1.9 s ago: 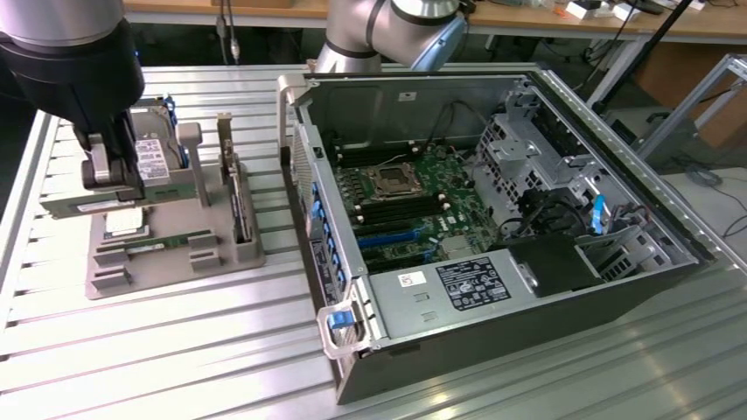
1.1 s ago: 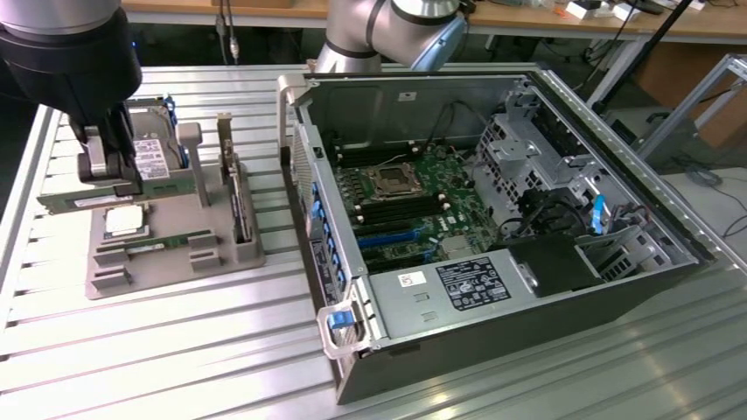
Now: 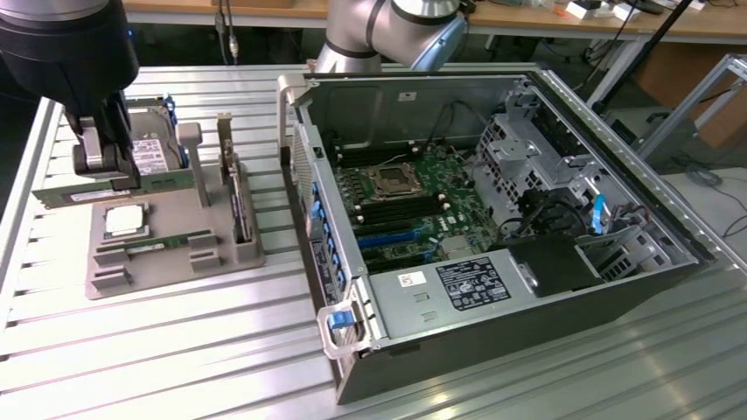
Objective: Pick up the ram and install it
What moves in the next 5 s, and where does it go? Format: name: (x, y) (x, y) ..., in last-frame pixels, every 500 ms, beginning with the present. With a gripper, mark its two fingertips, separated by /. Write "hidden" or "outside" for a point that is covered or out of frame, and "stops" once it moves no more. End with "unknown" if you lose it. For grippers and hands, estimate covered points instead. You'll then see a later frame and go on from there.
green RAM stick: (117, 188) (116, 185) (113, 183) (112, 180) (110, 176) (108, 173) (107, 170) (105, 166) (103, 163) (101, 160) (99, 156)
gripper: (128, 178)/(128, 180) (127, 175)/(127, 177) (125, 172)/(125, 174) (125, 170)/(124, 172) (123, 166)/(123, 168) (121, 162)/(121, 164) (120, 160)/(120, 161) (118, 155)/(118, 157) (117, 153)/(117, 155) (116, 150)/(115, 152) (114, 146)/(113, 147)

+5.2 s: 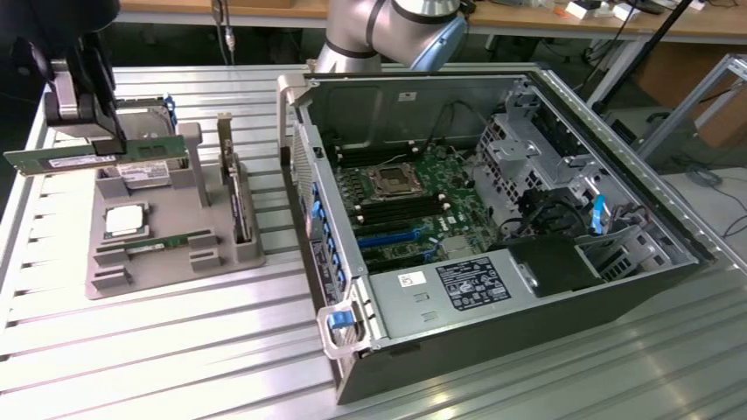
green RAM stick: (98, 154) (96, 151) (95, 148) (93, 145) (91, 142) (92, 141) (95, 141) (109, 140) (124, 138) (140, 137) (156, 135)
gripper: (113, 144)/(113, 145) (111, 139)/(110, 140) (109, 135)/(109, 136) (108, 132)/(108, 134) (106, 128)/(106, 130) (106, 128)/(106, 130) (108, 128)/(108, 130) (126, 127)/(126, 129) (138, 127)/(138, 128) (153, 126)/(153, 128) (166, 125)/(166, 127)

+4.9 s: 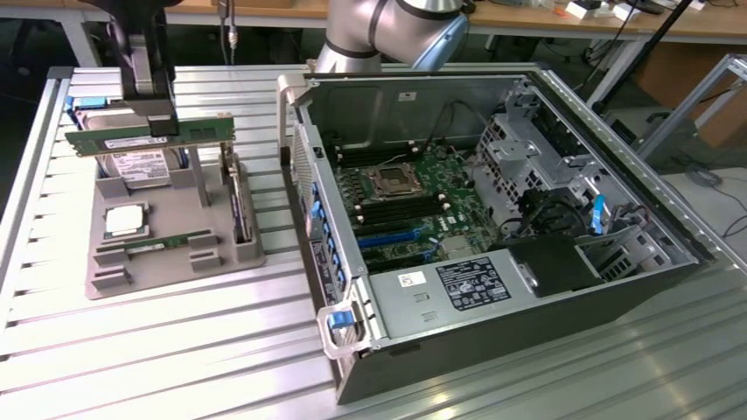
green RAM stick: (153, 135) (167, 135) (180, 134) (194, 133) (207, 133) (220, 132) (233, 132) (243, 131) (253, 130) (263, 129) (273, 129)
gripper: (162, 126)/(162, 127) (178, 125)/(178, 127) (192, 124)/(192, 126) (205, 124)/(205, 125) (217, 123)/(217, 125) (230, 122)/(231, 124) (240, 122)/(240, 123) (252, 121)/(252, 123) (260, 121)/(260, 122) (267, 121)/(268, 122) (277, 120)/(278, 121)

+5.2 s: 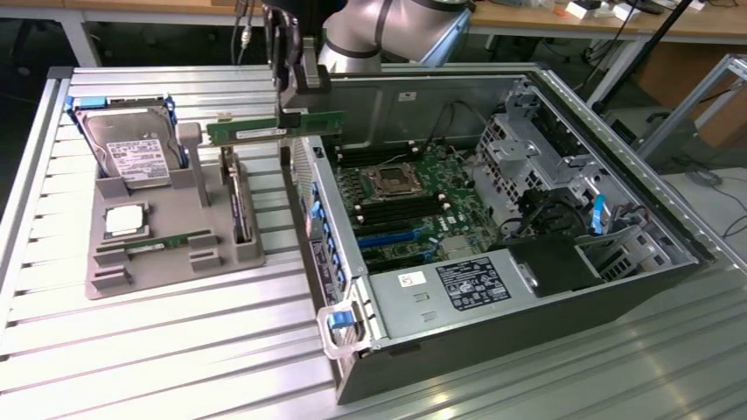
green RAM stick: (277, 128) (287, 127) (295, 127) (304, 126) (314, 126) (326, 125) (337, 124) (347, 124) (356, 124) (367, 123) (379, 123)
gripper: (280, 120)/(280, 121) (289, 119)/(289, 121) (297, 119)/(297, 121) (307, 119)/(308, 120) (317, 118)/(317, 119) (328, 117)/(328, 119) (337, 117)/(337, 118) (348, 117)/(348, 118) (357, 116)/(357, 117) (370, 115)/(371, 117) (382, 115)/(383, 116)

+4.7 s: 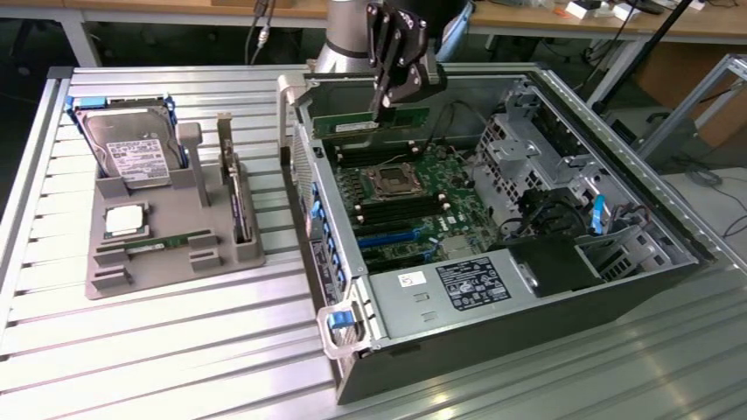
green RAM stick: (371, 123) (385, 123) (397, 122) (410, 120) (420, 120) (431, 119) (441, 119) (454, 118) (467, 117) (478, 116) (489, 115)
gripper: (375, 115)/(376, 117) (387, 115)/(388, 116) (401, 114)/(401, 115) (412, 113)/(412, 115) (424, 113)/(425, 114) (437, 112)/(438, 113) (446, 112)/(447, 113) (459, 111)/(460, 112) (471, 110)/(472, 112) (482, 110)/(483, 111) (494, 109)/(494, 110)

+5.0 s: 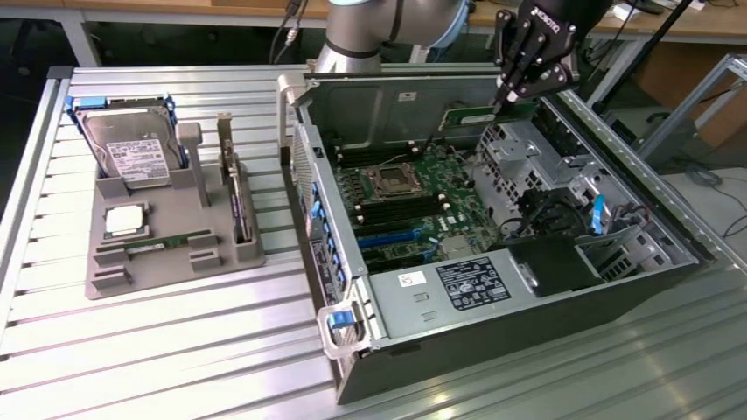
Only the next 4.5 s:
green RAM stick: (489, 115) (497, 115) (506, 114) (517, 114) (528, 113) (535, 113) (542, 113) (548, 112) (553, 111) (560, 111)
gripper: (494, 109)/(494, 110) (505, 109)/(506, 110) (514, 108)/(515, 109) (526, 107)/(527, 109) (536, 107)/(537, 108) (546, 106)/(547, 107) (554, 106)/(555, 107) (560, 106)/(561, 107) (566, 105)/(567, 106) (572, 105)/(573, 106)

